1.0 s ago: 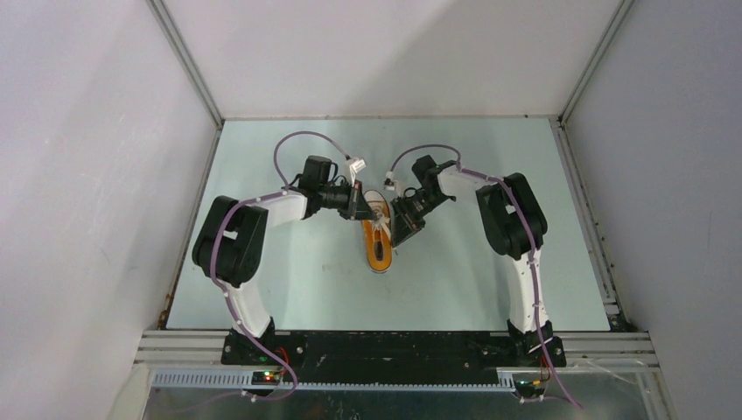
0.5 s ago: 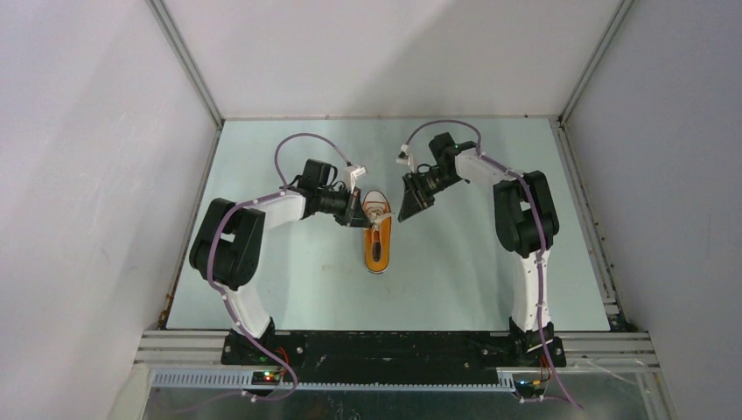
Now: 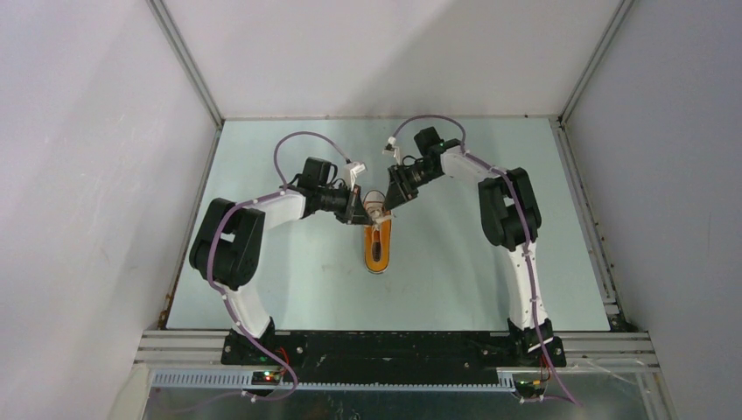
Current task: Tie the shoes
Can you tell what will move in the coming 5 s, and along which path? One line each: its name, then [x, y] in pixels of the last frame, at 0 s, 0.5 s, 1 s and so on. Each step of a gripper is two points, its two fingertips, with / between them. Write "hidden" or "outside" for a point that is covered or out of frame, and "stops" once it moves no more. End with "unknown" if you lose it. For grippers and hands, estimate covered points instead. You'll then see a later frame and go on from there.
robot's left gripper: [373, 222]/[373, 222] [373, 221]/[373, 221] [374, 221]/[374, 221] [370, 222]/[370, 222] [355, 228]/[355, 228] [348, 226]/[348, 226] [350, 222]/[350, 222] [347, 219]/[347, 219] [342, 218]/[342, 218] [341, 219]/[341, 219] [339, 222]/[342, 224]
robot's right gripper: [382, 211]/[384, 210] [373, 211]/[375, 210] [374, 214]/[375, 214] [384, 217]/[384, 217] [397, 223]/[397, 223] [402, 225]/[402, 225] stops

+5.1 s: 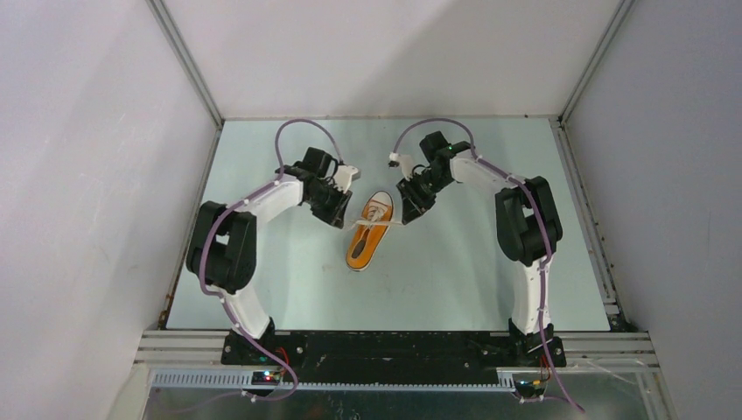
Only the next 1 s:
robot's left gripper: [336, 222]/[342, 226] [294, 146]/[323, 154] [287, 182]/[318, 179]
robot's right gripper: [404, 222]/[407, 219] [430, 150]/[451, 137] [454, 141]/[485, 138]

